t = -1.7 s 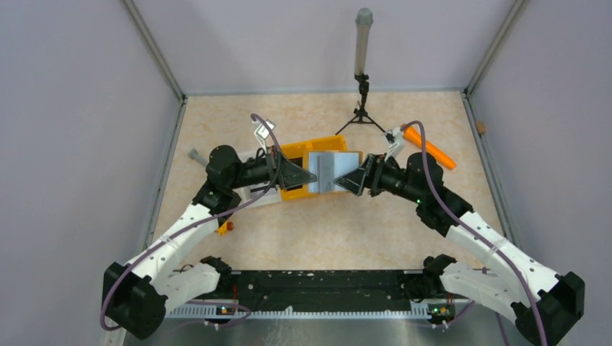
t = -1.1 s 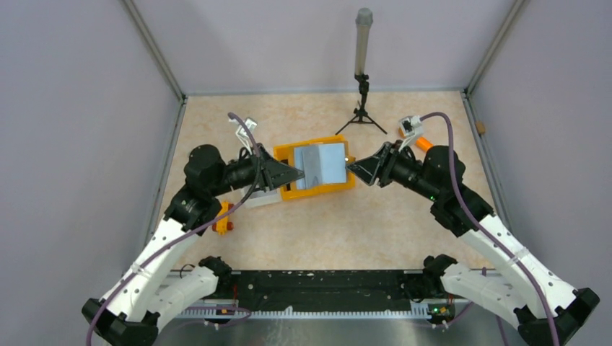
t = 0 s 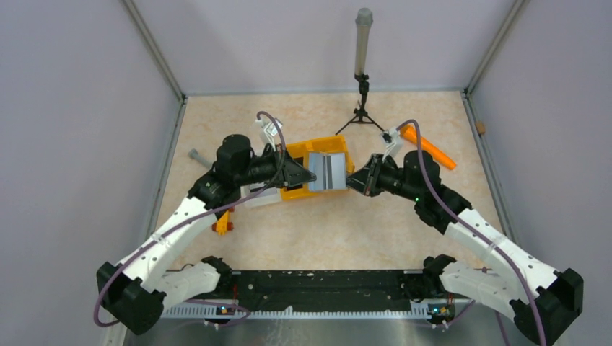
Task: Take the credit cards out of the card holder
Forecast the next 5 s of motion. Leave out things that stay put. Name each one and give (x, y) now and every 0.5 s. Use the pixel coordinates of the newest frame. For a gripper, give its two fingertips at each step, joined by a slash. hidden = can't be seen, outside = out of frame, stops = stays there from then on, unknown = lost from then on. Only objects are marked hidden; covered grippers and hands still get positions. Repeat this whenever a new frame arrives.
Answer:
tan card holder with blue sleeves: (327, 172) (327, 169) (329, 173) (333, 174) (337, 174) (338, 176) (337, 178) stops
first silver card with black stripe: (328, 172) (325, 169) (328, 173) (333, 173) (336, 174) (337, 175) (336, 177) stops
robot's left gripper: (315, 176)/(315, 176) (313, 175)/(313, 175) (314, 179)/(314, 179) (318, 179)/(318, 179) (320, 179)/(321, 179) (318, 181)/(321, 182) stops
robot's right gripper: (342, 179)/(342, 179) (333, 175)/(341, 172) (335, 171)/(350, 167) (333, 178)/(340, 176) (339, 176)/(341, 176) (339, 178)/(340, 177) (339, 179)/(340, 179) stops

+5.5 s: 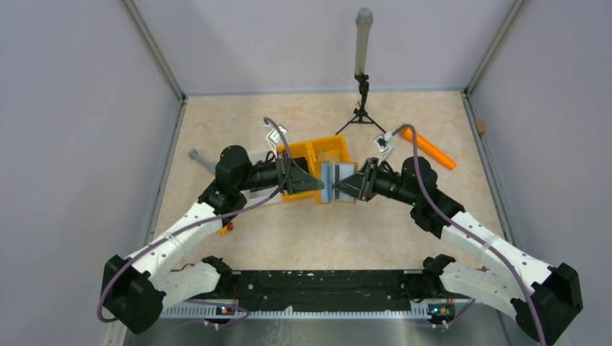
tan card holder with blue sleeves: (338, 183) (336, 183) (330, 185) (332, 182) (329, 181) (325, 181) (321, 185) (321, 185) (317, 182) (319, 181) (322, 180)
first silver card with black stripe: (336, 182) (333, 183) (334, 184) (333, 182) (329, 180) (325, 181) (321, 185) (320, 185) (316, 183) (318, 182) (321, 180)
robot's left gripper: (324, 184)/(324, 184) (323, 185)/(323, 185) (309, 186)/(312, 187) (316, 185)/(326, 188) (319, 184)/(327, 187) (313, 189)/(317, 190) (313, 193)/(313, 193) (311, 194)/(311, 194) (307, 191)/(308, 191) (310, 190)/(311, 190) (312, 189)/(312, 189)
robot's right gripper: (334, 185)/(335, 184) (330, 185)/(331, 185) (334, 188)/(335, 187) (332, 184)/(334, 184) (333, 185)/(335, 184) (333, 184)/(335, 184) (334, 188)/(347, 183) (349, 188)/(365, 183) (322, 189)/(330, 185) (323, 192)/(333, 191) (323, 188)/(325, 187)

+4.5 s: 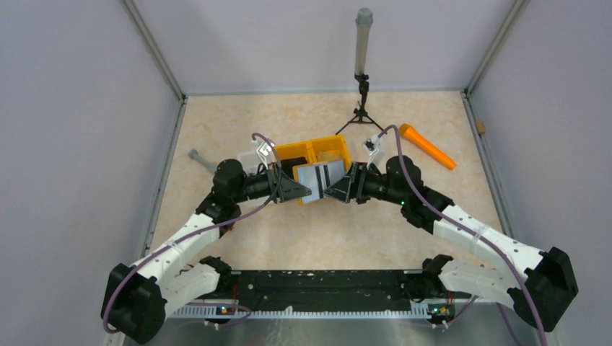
tan card holder with blue sleeves: (319, 181) (322, 180) (324, 179) (325, 179) (316, 174) (278, 146) (223, 120) (205, 122) (204, 122) (207, 122) (242, 128)
first silver card with black stripe: (318, 182) (321, 180) (324, 179) (326, 179) (328, 178) (319, 175) (280, 178) (261, 181) hidden hidden (260, 180)
second silver card with black stripe: hidden hidden hidden hidden hidden (285, 142) (229, 116) (211, 118) (209, 118) (213, 118) (250, 123)
robot's left gripper: (311, 190)/(311, 191) (312, 189)/(312, 189) (312, 189)/(312, 189) (312, 190)/(312, 190) (308, 187)/(308, 187) (274, 159)/(274, 159) (226, 134)/(227, 134) (209, 135)/(209, 135) (208, 135)/(208, 135) (211, 135)/(211, 135) (241, 141)/(241, 141)
robot's right gripper: (324, 192)/(333, 191) (323, 187)/(325, 187) (325, 185)/(325, 185) (329, 185)/(329, 185) (338, 183)/(338, 183) (324, 181)/(324, 181) (286, 181)/(286, 181) (266, 182)/(266, 182) (262, 169)/(262, 169) (262, 177)/(262, 165) (289, 172)/(301, 153)

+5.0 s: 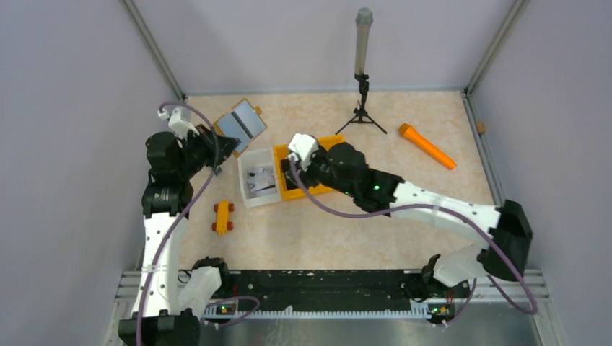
tan card holder with blue sleeves: (240, 126) (293, 163) (312, 175) (318, 178) (323, 180) (324, 182) (316, 180) (313, 177) (314, 179) (316, 181) (322, 180)
second silver card with black stripe: (248, 121) (303, 161) (321, 173) (327, 177) (332, 179) (332, 181) (323, 179) (319, 177) stops
robot's left gripper: (238, 140)/(238, 140) (283, 174)/(283, 174) (297, 186)/(297, 186) (302, 190)/(302, 190) (289, 179)/(299, 180) (306, 180)/(309, 180) (316, 179)/(319, 179) stops
robot's right gripper: (286, 172)/(297, 153) (327, 183)/(346, 173) (330, 190)/(339, 184) (333, 183)/(335, 182) (342, 184)/(342, 184) (340, 186)/(340, 186) (330, 184)/(330, 184) (327, 182)/(327, 182) (329, 182)/(330, 180) (332, 182)/(332, 181) (338, 181)/(338, 181)

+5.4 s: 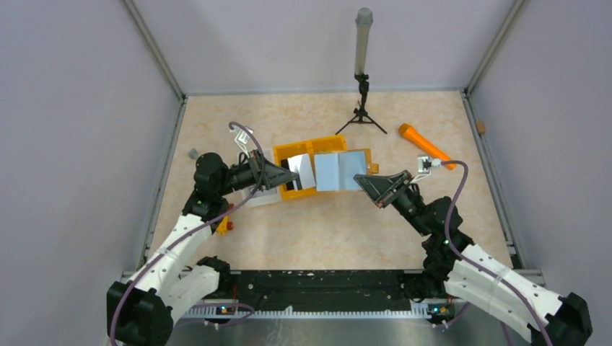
tan card holder with blue sleeves: (342, 171) (359, 164) (360, 164) (363, 164) (356, 164) (334, 166) (326, 172) (324, 170) (325, 171) (327, 181) (327, 190)
second silver card with black stripe: (301, 172) (271, 165) hidden hidden hidden (263, 184) hidden hidden hidden hidden hidden
robot's left gripper: (297, 175)/(297, 175) (272, 167)/(272, 167) (258, 166)/(258, 166) (253, 170)/(254, 172) (248, 153)/(267, 174) (273, 158)/(294, 161) (301, 173)/(305, 166) (311, 172)/(311, 172) (321, 174)/(321, 174) (323, 182)/(323, 182) (324, 193)/(324, 193)
robot's right gripper: (357, 175)/(357, 174) (370, 168)/(371, 168) (371, 170)/(371, 170) (373, 169)/(373, 169) (371, 166)/(371, 166) (345, 167)/(345, 167) (343, 172)/(343, 172) (334, 171)/(334, 171) (326, 176)/(326, 176) (327, 183)/(335, 182) (331, 193)/(340, 191)

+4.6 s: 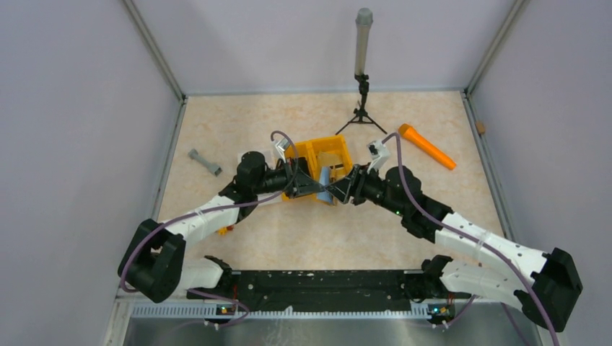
tan card holder with blue sleeves: (327, 185) (327, 192) (328, 194) (329, 196) (331, 200) (342, 210) (353, 219) (352, 220) (350, 219) (346, 219) (343, 215)
robot's left gripper: (324, 188)/(324, 188) (325, 194)/(325, 194) (326, 196)/(326, 196) (327, 197)/(327, 197) (331, 202)/(331, 202) (340, 207)/(340, 207) (353, 217)/(357, 216) (344, 218)/(348, 218) (339, 217)/(348, 217) (322, 211)/(333, 212) (286, 193)/(299, 193)
robot's right gripper: (325, 186)/(334, 184) (333, 194)/(340, 192) (337, 192)/(340, 191) (335, 193)/(340, 191) (333, 195)/(340, 193) (336, 204)/(336, 204) (353, 220)/(353, 220) (355, 206)/(362, 205) (369, 214)/(370, 214) (352, 218)/(352, 218) (348, 204)/(349, 204)

